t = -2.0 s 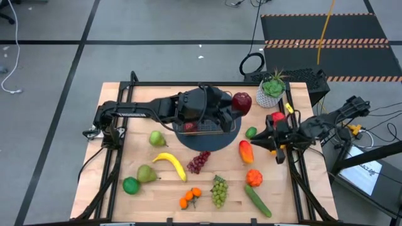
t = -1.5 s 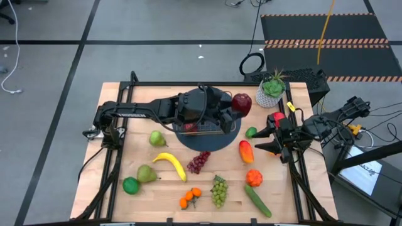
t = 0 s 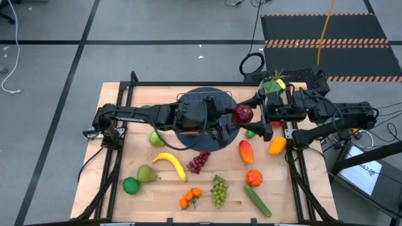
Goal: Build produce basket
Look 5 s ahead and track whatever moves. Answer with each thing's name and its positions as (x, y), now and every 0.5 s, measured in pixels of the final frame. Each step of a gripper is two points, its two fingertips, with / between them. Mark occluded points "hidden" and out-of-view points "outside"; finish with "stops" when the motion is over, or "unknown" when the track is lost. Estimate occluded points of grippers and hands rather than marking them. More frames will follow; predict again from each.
dark red apple: (242, 115) (242, 117) (242, 116) (242, 113) (227, 102) (220, 95) (219, 96) (218, 119) (215, 122) stops
robot's left gripper: (237, 111)/(243, 125) (237, 112)/(243, 126) (235, 109)/(242, 123) (214, 107)/(226, 123) (169, 103)/(179, 112) (164, 86)/(168, 92) (172, 103)/(174, 108) (167, 106)/(170, 110) (166, 112)/(169, 116) (168, 121)/(171, 125) (177, 136)/(179, 140)
robot's right gripper: (238, 124)/(236, 106) (239, 120)/(237, 107) (239, 119)/(238, 106) (237, 116)/(237, 103) (219, 100)/(224, 91) (212, 91)/(219, 85) (211, 97)/(218, 90) (212, 98)/(221, 91) (224, 93)/(232, 86) (238, 120)/(244, 116) (245, 138)/(250, 134)

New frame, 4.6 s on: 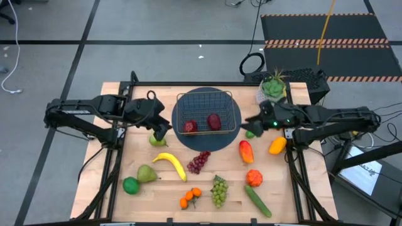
robot's left gripper: (170, 124)/(173, 128) (178, 139)/(181, 143) (182, 149)/(185, 153) (182, 129)/(186, 134) (183, 121)/(186, 125) (185, 117)/(188, 121) stops
robot's right gripper: (240, 126)/(245, 121) (246, 140)/(251, 135) (253, 140)/(260, 136) (262, 134)/(272, 134) (267, 127)/(279, 128) (267, 117)/(283, 118) (272, 118)/(288, 116) (271, 116)/(287, 114) (270, 120)/(286, 117) (270, 119)/(284, 117) (266, 124)/(278, 122)

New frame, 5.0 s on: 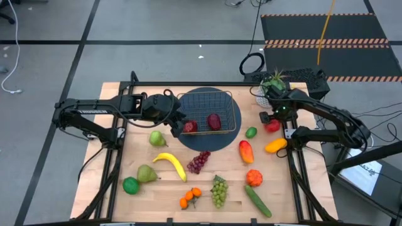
bright red pomegranate: (272, 124) (258, 122) (241, 104) (222, 90) (216, 95) (220, 99) (220, 104) (219, 109) stops
robot's left gripper: (186, 116)/(189, 121) (186, 117)/(189, 122) (186, 117)/(189, 121) (181, 118)/(183, 123) (175, 119)/(177, 124) (172, 120)/(174, 124) (171, 119)/(174, 124) (170, 121)/(173, 126) (171, 135)/(174, 140) (165, 172)/(165, 179) (161, 178)/(159, 191)
robot's right gripper: (266, 124)/(278, 122) (255, 119)/(263, 123) (243, 98)/(244, 105) (224, 85)/(224, 90) (214, 95)/(219, 92) (220, 104)/(225, 94) (220, 103)/(227, 91) (233, 108)/(240, 98) (243, 128)/(250, 120) (247, 145)/(253, 136) (247, 155)/(252, 145)

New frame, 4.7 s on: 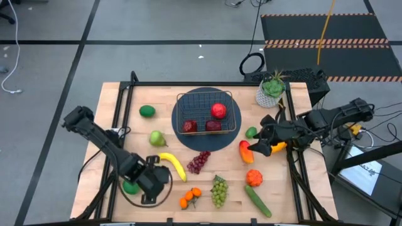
large green pear: hidden hidden (147, 174) (147, 174) (145, 173) (147, 173) (156, 171) (172, 150) (180, 114) (182, 91) (181, 86)
robot's left gripper: (160, 179)/(159, 189) (161, 179)/(159, 191) (151, 167)/(149, 183) (152, 166)/(148, 181) (151, 169)/(147, 180) (152, 172)/(150, 179) (166, 170)/(167, 177) (179, 143)/(182, 150) (183, 96)/(187, 100) (183, 78)/(187, 81) (187, 74)/(188, 82)
robot's right gripper: (248, 148)/(253, 138) (247, 160)/(252, 151) (247, 166)/(252, 158) (245, 165)/(250, 159) (245, 165)/(250, 159) (244, 163)/(249, 157) (240, 162)/(243, 158) (238, 154)/(241, 150) (237, 148)/(239, 145) (237, 135)/(239, 137) (237, 129)/(239, 133)

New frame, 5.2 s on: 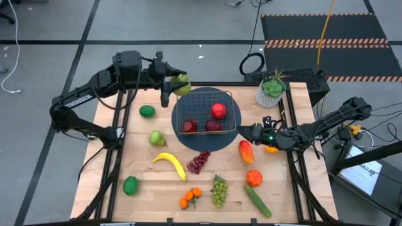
large green pear: (181, 85) (193, 88) (201, 100) (198, 107) (198, 111) stops
robot's left gripper: (187, 74)/(188, 83) (200, 76)/(203, 82) (209, 94)/(212, 99) (211, 100)/(217, 109) (208, 104)/(213, 108) (203, 131)/(205, 135) (191, 158)/(193, 162) (187, 164)/(189, 169) (189, 160)/(191, 165) (190, 156)/(193, 161) (190, 156)/(193, 160)
robot's right gripper: (237, 127)/(238, 132) (249, 118)/(247, 122) (259, 114)/(257, 114) (262, 116)/(259, 113) (259, 119)/(258, 116) (255, 124)/(254, 123) (241, 156)/(243, 156) (244, 164)/(254, 163) (246, 157)/(258, 154) (244, 155)/(255, 153) (241, 156)/(246, 156)

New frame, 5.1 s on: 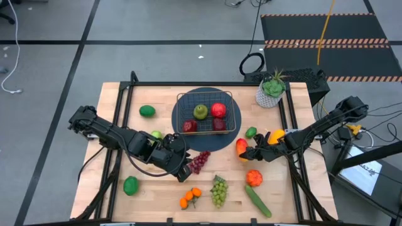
red-orange mango: (242, 149) (232, 140) (227, 108) (226, 100) (226, 94) (232, 77) (232, 81) (212, 81) (194, 92) (188, 103) (189, 110)
robot's left gripper: (190, 156)/(193, 160) (188, 154)/(190, 159) (190, 143)/(192, 147) (188, 122)/(191, 125) (186, 113)/(190, 115) (186, 112)/(189, 114) (175, 107)/(177, 111) (160, 111)/(161, 114) (152, 105)/(154, 108) (151, 99)/(153, 102) (150, 98)/(153, 101)
robot's right gripper: (239, 156)/(244, 156) (230, 146)/(231, 146) (224, 117)/(225, 112) (223, 108)/(225, 97) (224, 103)/(226, 91) (228, 86)/(230, 83) (228, 85)/(229, 88) (217, 87)/(219, 90) (184, 97)/(190, 98) (185, 109)/(192, 110) (185, 108)/(194, 109)

